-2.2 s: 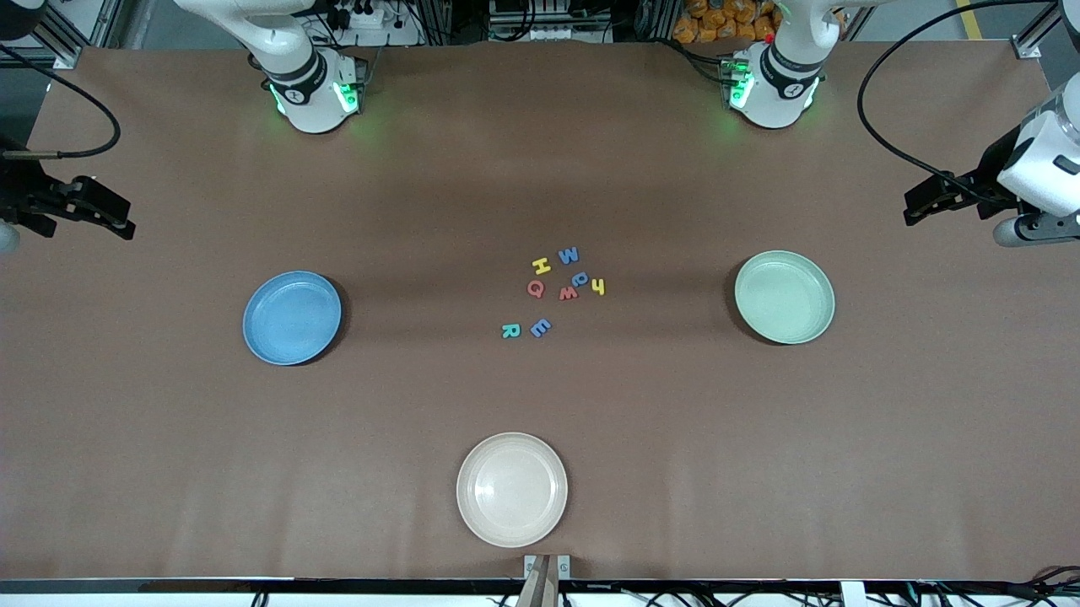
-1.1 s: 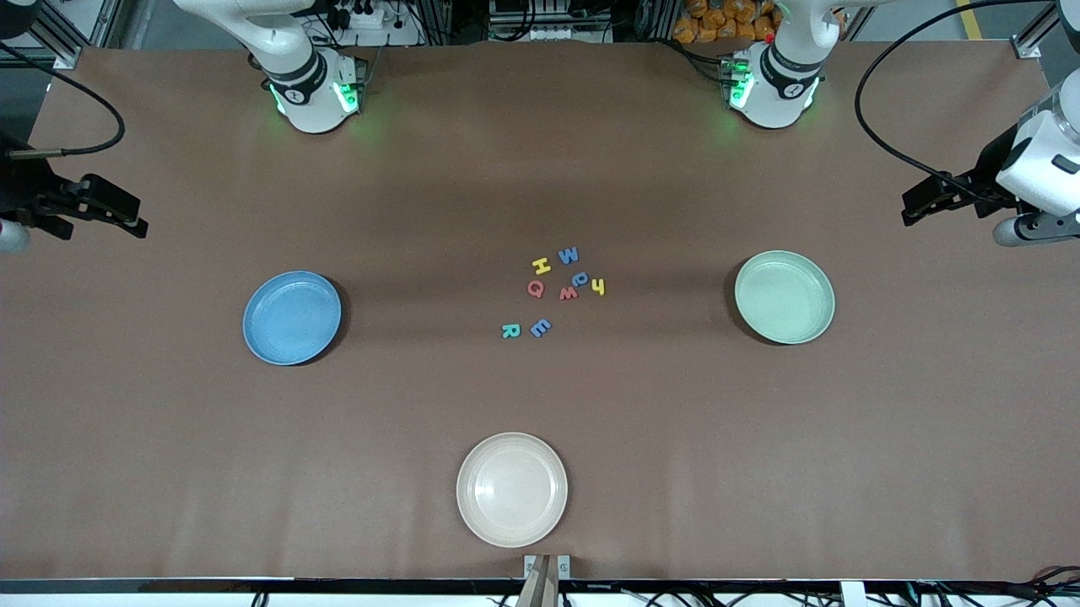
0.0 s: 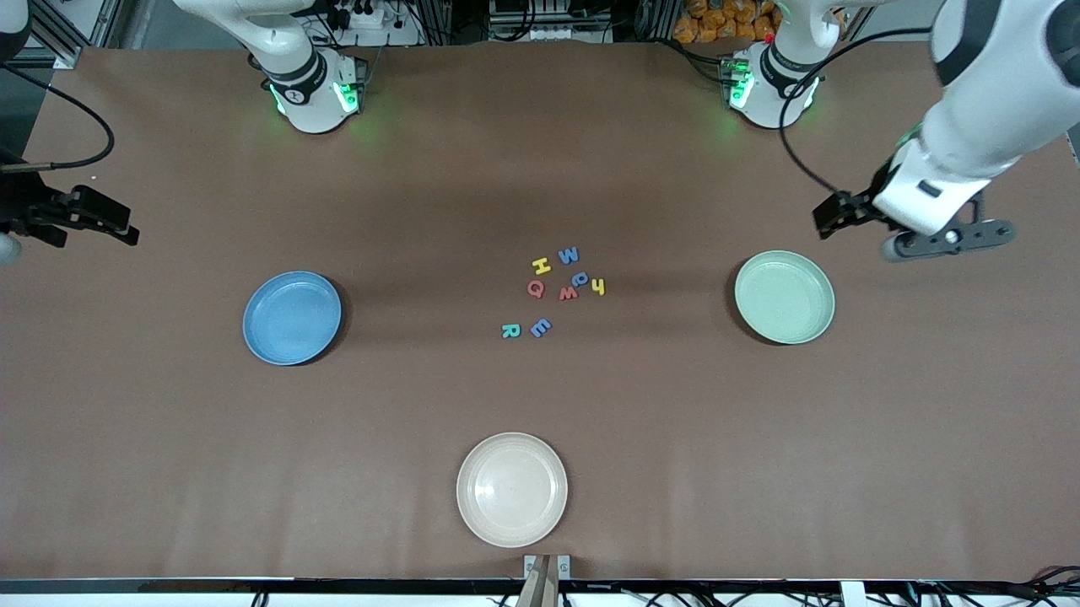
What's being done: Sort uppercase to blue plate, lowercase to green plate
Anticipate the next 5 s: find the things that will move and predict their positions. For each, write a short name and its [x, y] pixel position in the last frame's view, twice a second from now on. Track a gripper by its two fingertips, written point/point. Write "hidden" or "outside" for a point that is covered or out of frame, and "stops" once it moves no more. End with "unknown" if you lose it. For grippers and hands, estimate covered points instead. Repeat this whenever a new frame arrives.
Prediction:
robot's left gripper: [822, 235]/[884, 227] [738, 272]/[793, 262] [698, 287]/[748, 278] [636, 293]/[681, 283] [599, 290]/[643, 287] [592, 294]/[628, 293] [580, 290]/[614, 291] [583, 296]/[614, 296] [588, 298]/[614, 298] [587, 292]/[612, 293] [584, 286]/[609, 287]
robot's right gripper: [69, 241]/[135, 239] [75, 241]/[141, 239] [94, 244]/[159, 240] [118, 254]/[183, 248] [183, 265]/[244, 256] [274, 301]/[330, 291] [299, 313]/[350, 305] [309, 320]/[352, 314] [322, 324]/[361, 319] [321, 325]/[359, 322] [322, 327]/[353, 325]

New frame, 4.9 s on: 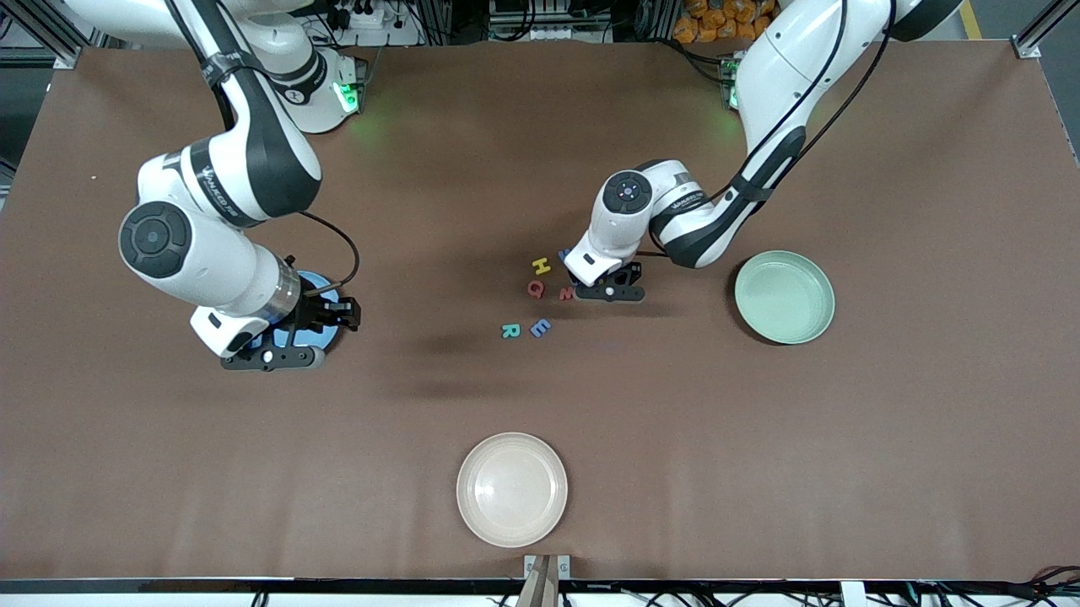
robot's left gripper: [585, 287]/[609, 288] [589, 284]/[607, 285] [594, 284]/[605, 284] [634, 291]/[646, 291] [731, 288]/[745, 289] [784, 280]/[796, 283] [790, 287]/[812, 291] [788, 303]/[824, 308] [794, 313]/[838, 315] [768, 301]/[811, 300] [700, 277]/[740, 282]
robot's right gripper: [321, 327]/[354, 325] [345, 334]/[380, 331] [398, 333]/[441, 324] [440, 331]/[485, 321] [477, 328]/[521, 321] [484, 322]/[524, 319] [491, 328]/[526, 327] [501, 329]/[531, 328] [499, 331]/[529, 330] stops

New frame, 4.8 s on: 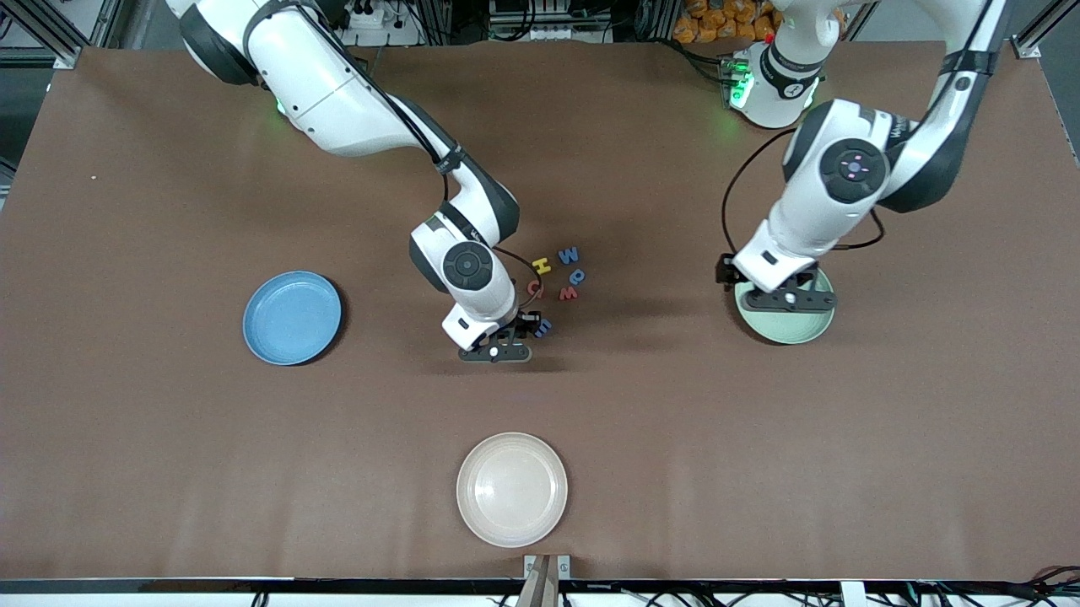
robot's left gripper: [727, 288]/[769, 289] [659, 269]/[696, 277] [634, 278]/[667, 293] [604, 273]/[634, 292] [572, 256]/[596, 276] [569, 265]/[591, 284] [567, 266]/[586, 284] [568, 267]/[585, 283] [569, 269]/[584, 285] stops
robot's right gripper: [499, 334]/[522, 333] [501, 334]/[518, 332] [472, 344]/[491, 343] [350, 342]/[371, 341] [273, 320]/[292, 320] [271, 316]/[296, 316] [208, 305]/[261, 308] [165, 316]/[225, 320] [146, 282]/[209, 283] [151, 266]/[216, 264] [148, 259]/[211, 259]

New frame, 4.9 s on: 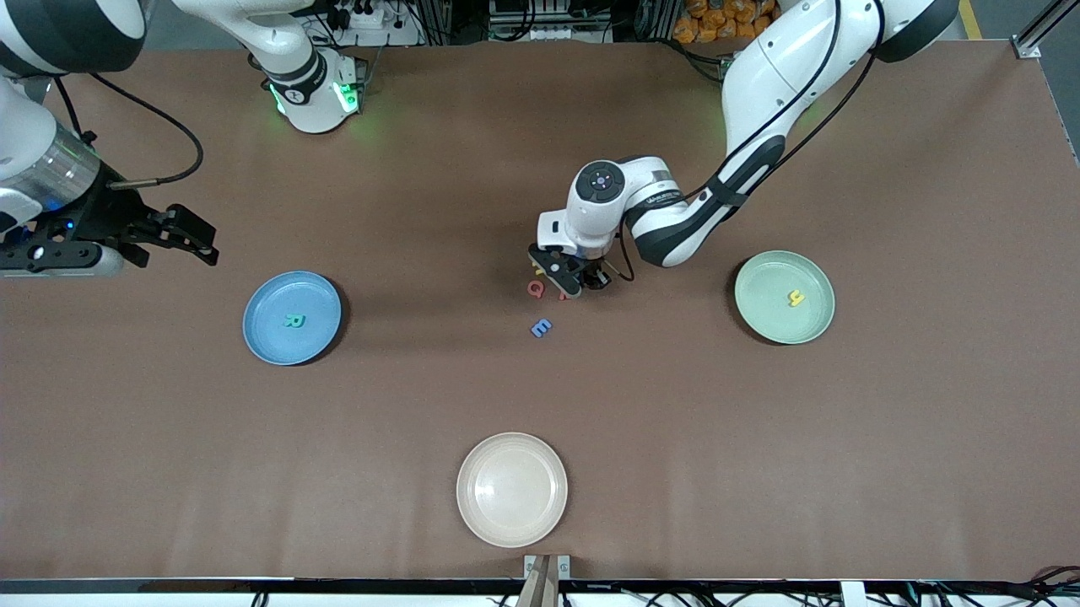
robot's left gripper: [572, 276]/[581, 284] [621, 299]/[631, 306] [741, 302]/[752, 310] [779, 285]/[791, 291] [774, 281]/[801, 295] [803, 297]/[843, 308] [815, 303]/[867, 314] [792, 299]/[844, 313] [749, 297]/[798, 316] [739, 302]/[786, 322] [700, 303]/[744, 327]
robot's right gripper: [149, 261]/[213, 260] [138, 259]/[199, 261] [178, 257]/[240, 257] [324, 253]/[381, 260] [433, 262]/[484, 270] [501, 273]/[542, 276] [512, 280]/[546, 281] [516, 286]/[547, 286] [518, 287]/[544, 288] [520, 290]/[544, 290] [525, 292]/[541, 292]

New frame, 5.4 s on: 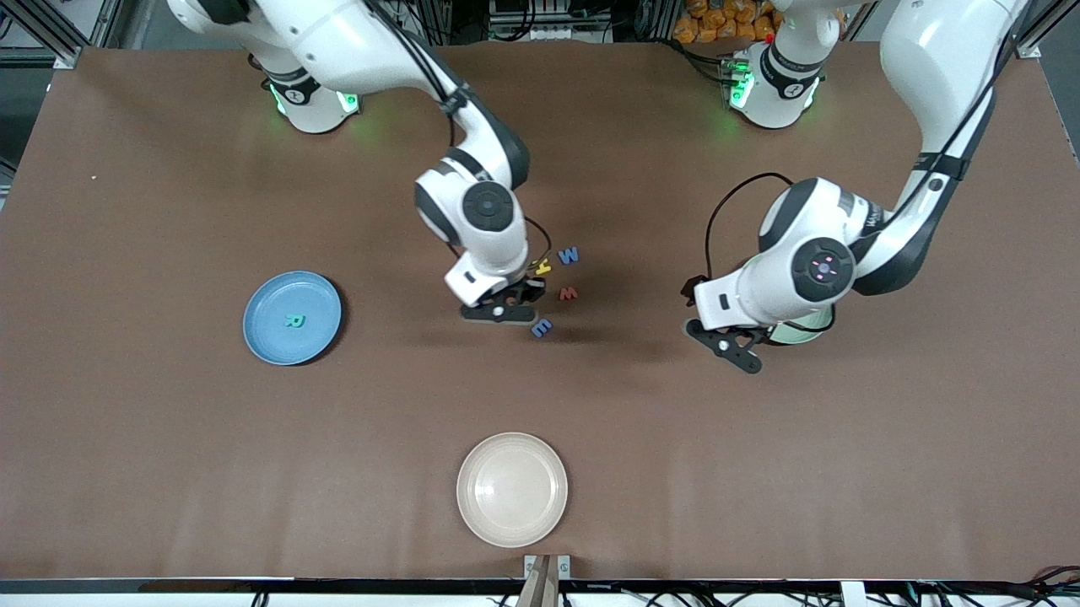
robot's left gripper: [691, 304]/[734, 331] [635, 292]/[667, 326] [606, 276]/[626, 313] [575, 264]/[586, 301] [572, 274]/[579, 309] [563, 270]/[569, 304] [570, 282]/[576, 315] [566, 279]/[571, 310] [564, 288]/[566, 304] [568, 299]/[570, 310] [628, 330]/[633, 341]
robot's right gripper: [502, 302]/[519, 303] [355, 313]/[375, 313] [289, 304]/[307, 304] [281, 306]/[308, 308] [244, 306]/[295, 310] [208, 290]/[264, 294] [190, 282]/[249, 286] [184, 273]/[244, 277] [171, 262]/[233, 267] [164, 260]/[226, 264] [177, 258]/[241, 260]

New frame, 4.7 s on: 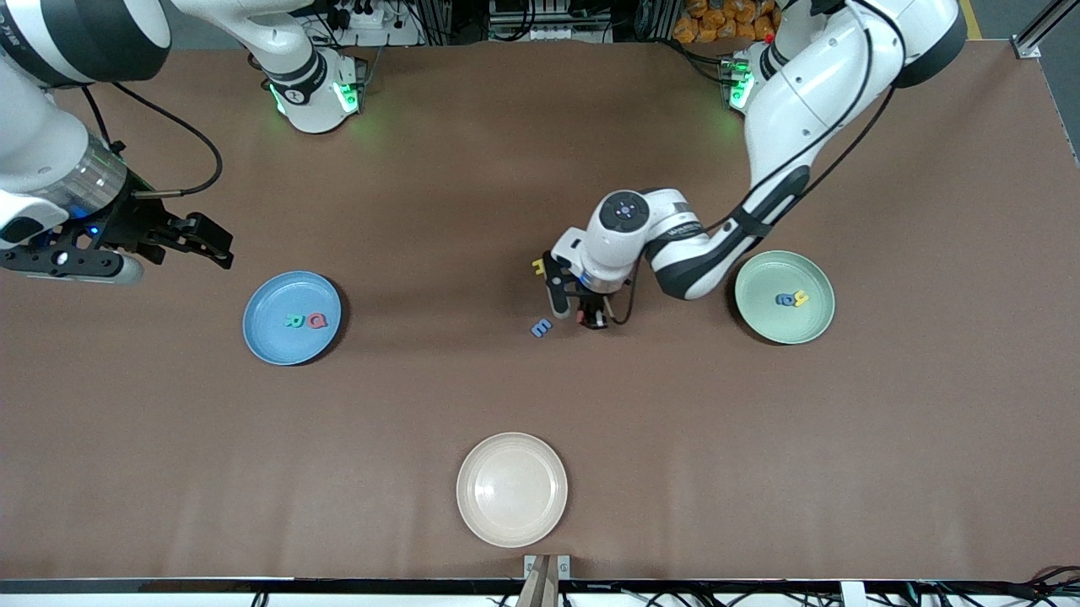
red letter w: [584, 315] hidden hidden hidden hidden [780, 314] stops
robot's left gripper: [581, 311]/[584, 322] [682, 336]/[690, 347] [767, 320]/[779, 329] [782, 303]/[794, 309] [782, 303]/[801, 312] [780, 313]/[814, 324] [811, 305]/[855, 313] [868, 295]/[927, 297] [889, 279]/[955, 279] [900, 272]/[967, 271] [901, 270]/[968, 270]
robot's right gripper: [165, 258]/[228, 263] [185, 257]/[249, 258] [201, 257]/[265, 256] [235, 254]/[298, 251] [306, 253]/[366, 250] [418, 251]/[474, 247] [476, 245]/[525, 241] [510, 246]/[552, 240] [519, 259]/[553, 253] [523, 266]/[553, 261] [526, 268]/[554, 263]

